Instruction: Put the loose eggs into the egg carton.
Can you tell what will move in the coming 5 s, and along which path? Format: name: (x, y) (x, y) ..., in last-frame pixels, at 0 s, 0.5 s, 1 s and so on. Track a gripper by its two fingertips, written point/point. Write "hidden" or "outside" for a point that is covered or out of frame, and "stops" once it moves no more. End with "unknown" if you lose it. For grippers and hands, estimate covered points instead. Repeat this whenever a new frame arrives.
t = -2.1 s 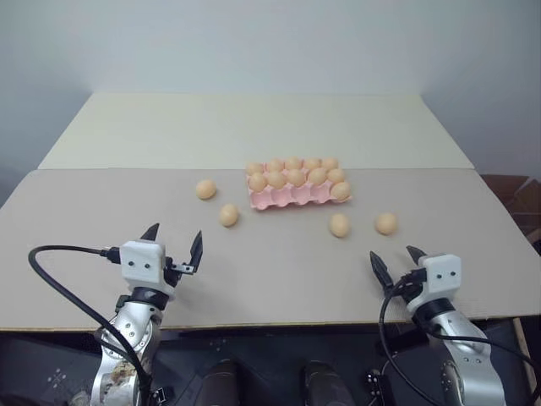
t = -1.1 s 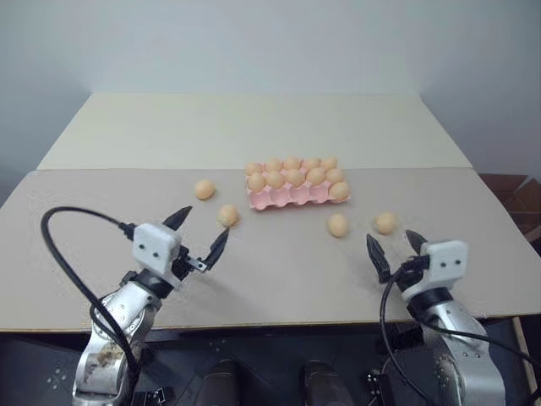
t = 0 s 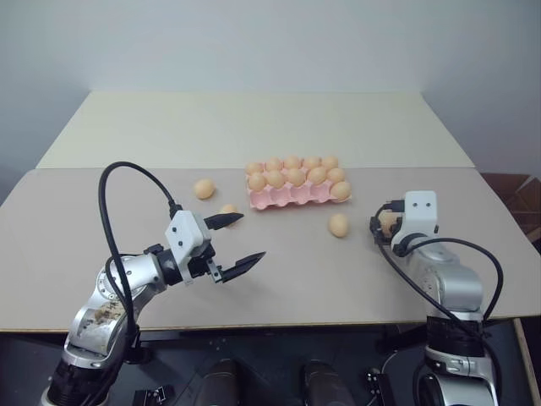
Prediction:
light brown egg: (386, 223) (385, 210) (326, 188) (320, 189) (321, 190) (321, 190) (321, 190) (321, 190) (321, 190) (321, 190) hidden
light brown egg: (339, 225) (339, 225) (339, 225) (339, 225) (339, 225) (339, 225) (339, 225) (339, 225) (337, 219) (321, 192) (297, 190)
left gripper: (244, 215)/(266, 252) (244, 217)/(266, 254) (243, 213)/(265, 249) (241, 218)/(263, 252) (238, 218)/(260, 251) (227, 214)/(253, 244) (245, 215)/(267, 251) (246, 224)/(266, 261) (241, 227)/(260, 263) (226, 221)/(249, 253) (222, 218)/(246, 250)
right gripper: (373, 218)/(399, 217) (373, 209)/(396, 206) (315, 188)/(337, 184) (310, 189)/(332, 184) (309, 169)/(345, 162) (334, 246)/(372, 236) (343, 238)/(381, 234) (326, 211)/(361, 209) (322, 217)/(348, 214) (309, 192)/(332, 189) (285, 191)/(308, 186)

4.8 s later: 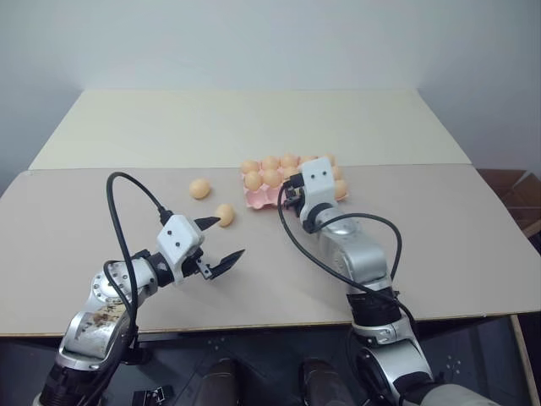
light brown egg: (228, 215) (228, 215) (228, 215) (228, 215) (228, 215) (228, 215) (225, 210) (221, 204) (223, 200) (228, 201) (228, 204)
left gripper: (221, 218)/(245, 250) (223, 218)/(249, 250) (208, 221)/(238, 245) (193, 224)/(228, 240) (179, 222)/(220, 230) (189, 210)/(228, 217) (195, 206)/(227, 213) (199, 204)/(224, 212) (198, 202)/(228, 211) (198, 202)/(236, 210) (206, 196)/(244, 202)
right gripper: (287, 191)/(309, 186) (281, 191)/(305, 186) (291, 216)/(316, 205) (301, 241)/(328, 225) (306, 260)/(333, 238) (300, 255)/(327, 233) (297, 259)/(324, 234) (295, 264)/(320, 237) stops

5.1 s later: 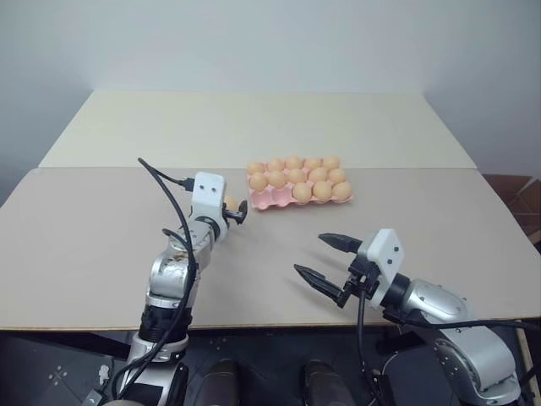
light brown egg: (228, 205) (226, 205) (225, 204) (225, 204) (224, 203) (229, 198) (261, 187) (276, 189) (282, 194) stops
left gripper: (208, 195)/(246, 200) (206, 194)/(243, 200) (203, 197)/(240, 202) (205, 198)/(241, 204) (207, 199)/(239, 205) (218, 193)/(241, 198) (251, 180)/(273, 187) (267, 181)/(288, 190) (268, 183)/(297, 197) (237, 175)/(275, 185) (181, 199)/(221, 203)
right gripper: (293, 265)/(318, 235) (293, 266)/(316, 237) (290, 268)/(314, 238) (290, 266)/(314, 238) (291, 266)/(314, 238) (291, 262)/(315, 235) (292, 246)/(320, 221) (296, 237)/(326, 217) (296, 237)/(326, 217) (296, 244)/(326, 223) (293, 248)/(322, 226)

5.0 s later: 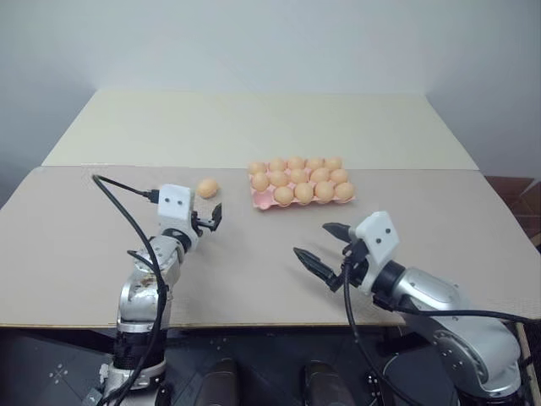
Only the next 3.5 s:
light brown egg: (205, 189) (205, 189) (206, 187) (224, 188) (245, 191) (265, 194) stops
left gripper: (181, 199)/(221, 203) (174, 177)/(211, 181) (193, 179)/(221, 184) (214, 181)/(235, 188) (235, 183)/(256, 191) (256, 185)/(277, 195) (239, 168)/(272, 179) (177, 207)/(216, 212)
right gripper: (293, 248)/(322, 226) (270, 239)/(299, 215) (265, 239)/(292, 214) (268, 241)/(296, 215) (273, 244)/(300, 217) (277, 246)/(304, 219) (279, 243)/(307, 218) (329, 225)/(364, 214)

